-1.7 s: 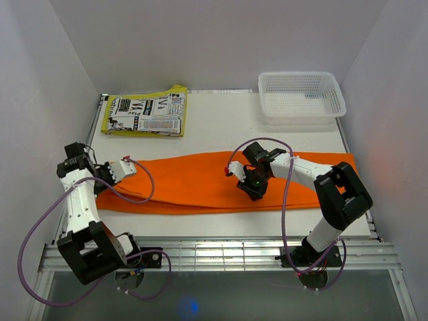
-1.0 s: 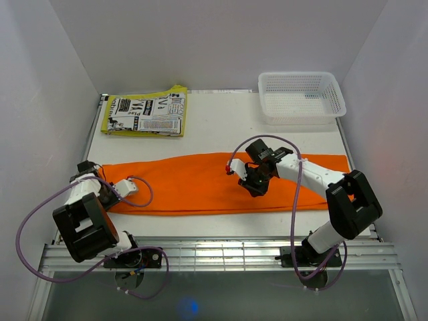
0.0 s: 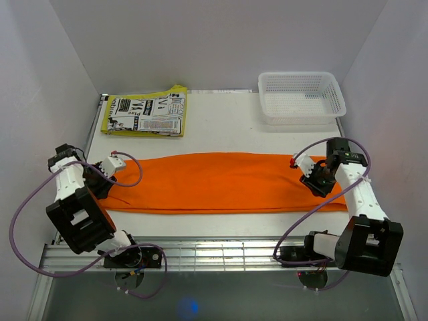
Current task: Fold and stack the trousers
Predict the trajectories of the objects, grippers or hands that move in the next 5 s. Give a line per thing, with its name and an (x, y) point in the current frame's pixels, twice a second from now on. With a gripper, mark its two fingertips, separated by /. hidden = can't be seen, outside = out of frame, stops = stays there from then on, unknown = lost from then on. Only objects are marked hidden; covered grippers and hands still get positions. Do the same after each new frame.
robot's left gripper: (101, 188)/(107, 197) (106, 191)/(114, 199) (105, 197)/(113, 202) (105, 197)/(113, 202) (73, 201)/(87, 201) (85, 203)/(95, 201) (92, 205)/(95, 203) (88, 201)/(88, 201) (87, 208)/(87, 208) (74, 185)/(90, 187) (163, 143)/(172, 152)
robot's right gripper: (314, 195)/(317, 189) (328, 206)/(331, 199) (335, 203)/(335, 203) (333, 211)/(333, 210) (333, 214)/(337, 205) (331, 213)/(339, 200) (331, 213)/(340, 198) (333, 214)/(342, 198) (334, 214)/(344, 199) (327, 185)/(338, 169) (288, 171)/(293, 163)

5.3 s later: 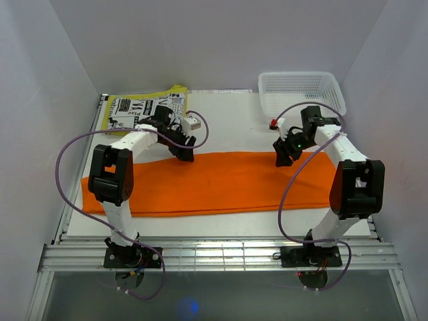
orange trousers: (219, 184) (220, 187) (221, 189) (222, 192) (222, 194) stops
robot's left gripper: (187, 153)/(193, 160) (190, 171)/(190, 171) (192, 185)/(192, 185) (192, 185)/(193, 189) (178, 163)/(182, 166) (180, 183)/(180, 183) (179, 191)/(179, 191) (178, 187)/(180, 190) (175, 177)/(180, 181) (173, 180)/(179, 185) (177, 182)/(177, 182)
robot's right gripper: (276, 165)/(281, 158) (248, 151)/(250, 146) (219, 160)/(221, 157) (218, 180)/(219, 178) (220, 186)/(221, 186) (220, 187)/(221, 186) (214, 183)/(217, 181) (202, 188)/(204, 186) (202, 189)/(203, 188) (202, 189)/(203, 188) (209, 191)/(213, 186)

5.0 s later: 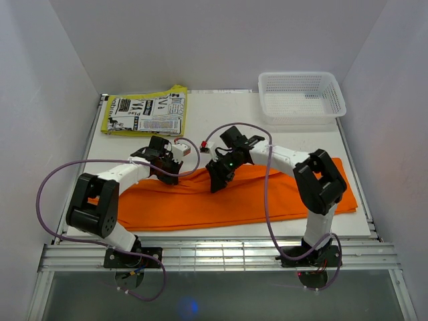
robot's left gripper: (177, 182)/(177, 182) (175, 170)/(175, 170) (175, 160)/(175, 160) (163, 143)/(170, 145) (158, 142)/(170, 149) (153, 182)/(165, 185) (148, 180)/(161, 182) (146, 173)/(162, 176) stops
robot's right gripper: (211, 191)/(215, 185) (238, 208)/(239, 204) (240, 209)/(241, 205) (239, 208)/(239, 205) (233, 187)/(239, 174) (267, 183)/(276, 179) (333, 172)/(348, 173) (336, 196)/(350, 199) (334, 197)/(350, 200) (338, 196)/(352, 199) (333, 194)/(334, 194)

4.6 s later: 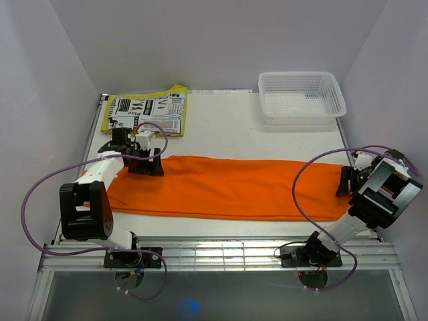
orange trousers: (220, 189) (225, 188) (230, 185) (218, 185) (210, 186) (206, 187) (202, 187) (200, 188) stops
robot's left gripper: (147, 172)/(163, 174) (146, 171)/(163, 173) (146, 173)/(163, 176) (150, 179)/(166, 180) (151, 182)/(167, 181) stops
robot's right gripper: (336, 195)/(350, 197) (337, 192)/(338, 192) (345, 168)/(347, 168) (267, 169)/(268, 169) (236, 175)/(236, 174) (225, 176)/(226, 176) (216, 178)/(217, 177) (212, 180)/(213, 180) (209, 181)/(210, 181) (207, 181)/(209, 181) (196, 178)/(207, 179)

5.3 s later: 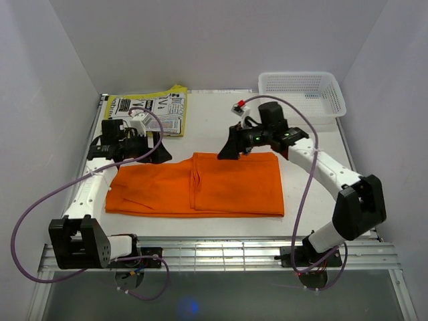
orange trousers: (197, 187) (197, 187) (197, 187) (197, 187) (193, 188) (191, 188) (193, 187) (223, 182) (227, 181) (233, 179) (238, 176)
robot's left gripper: (156, 155)/(172, 157) (185, 175)/(198, 176) (194, 186)/(203, 186) (201, 185)/(201, 185) (189, 192)/(189, 192) (189, 192)/(189, 192) (176, 183)/(189, 182) (154, 169)/(171, 169) (139, 170)/(156, 166) (140, 186)/(153, 183) (153, 186)/(153, 186)
robot's right gripper: (218, 156)/(225, 152) (278, 171)/(291, 171) (278, 180)/(291, 181) (278, 180)/(291, 181) (279, 180)/(290, 182) (271, 182)/(277, 184) (272, 184)/(272, 184) (303, 172)/(313, 174) (304, 184)/(309, 187) (312, 180)/(313, 180) (312, 161)/(312, 161)

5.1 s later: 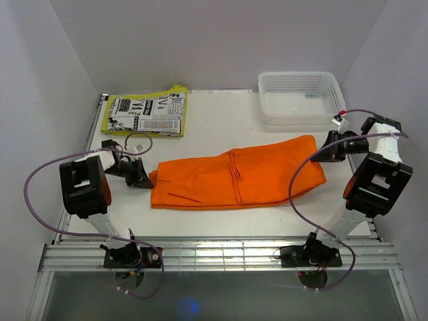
orange trousers: (239, 176) (225, 175) (216, 175) (224, 179) stops
robot's left gripper: (153, 186)/(153, 186) (151, 180)/(160, 174) (157, 180)/(159, 179) (165, 185)/(165, 185) (187, 186)/(187, 186) (188, 185)/(188, 185) (180, 185)/(185, 178) (166, 176)/(173, 170) (186, 169)/(194, 166) (193, 166)/(193, 166) (194, 162)/(194, 162)
robot's right gripper: (311, 160)/(311, 160) (284, 152)/(284, 152) (248, 154)/(249, 154) (218, 158)/(218, 158) (197, 169)/(197, 169) (195, 179)/(195, 179) (184, 173)/(189, 173) (252, 143)/(260, 143) (259, 169)/(269, 172) (258, 174)/(265, 176) (260, 177)/(264, 178)

